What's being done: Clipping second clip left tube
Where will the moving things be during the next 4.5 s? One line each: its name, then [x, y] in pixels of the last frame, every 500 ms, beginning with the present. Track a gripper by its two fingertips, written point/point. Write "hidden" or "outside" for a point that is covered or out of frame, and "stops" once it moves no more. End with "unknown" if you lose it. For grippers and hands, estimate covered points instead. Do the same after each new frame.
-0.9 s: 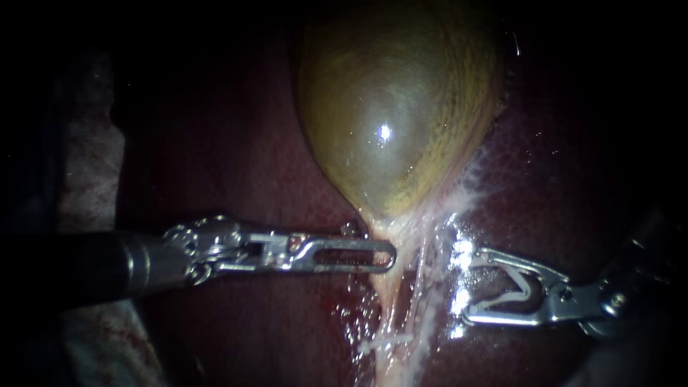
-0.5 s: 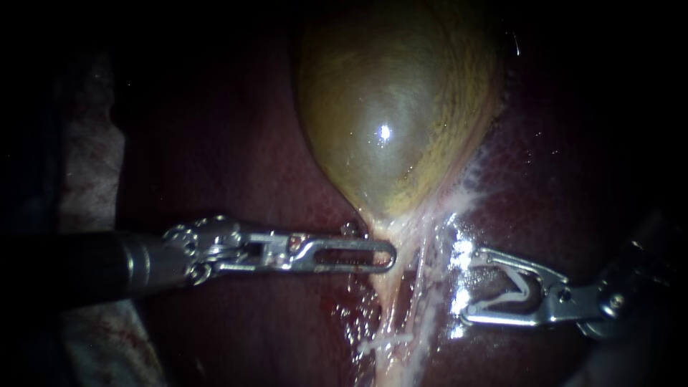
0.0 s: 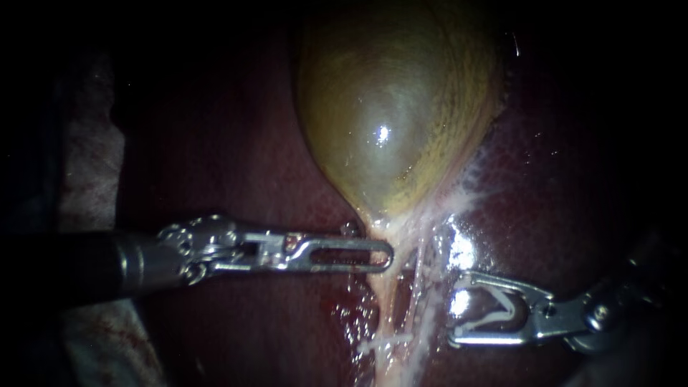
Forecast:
white surgical clip: [488, 310] [472, 316] [444, 314] [422, 314] [411, 316] [402, 321] [388, 328] [377, 330] stops
pale cystic duct tube: [385, 292] [371, 292] stops
left gripper: [392, 253]/[389, 258] [374, 252]/[371, 257] [374, 254]/[371, 260] [374, 255]/[371, 260] [375, 254]/[372, 259] stops
right gripper: [460, 275]/[450, 341] [445, 283]/[434, 347] [419, 285]/[407, 342] [397, 289]/[386, 339] [386, 293]/[377, 341] [380, 298]/[367, 344] [366, 308]/[354, 350] [353, 314]/[344, 351] [346, 319]/[344, 338] [348, 319]/[346, 334]

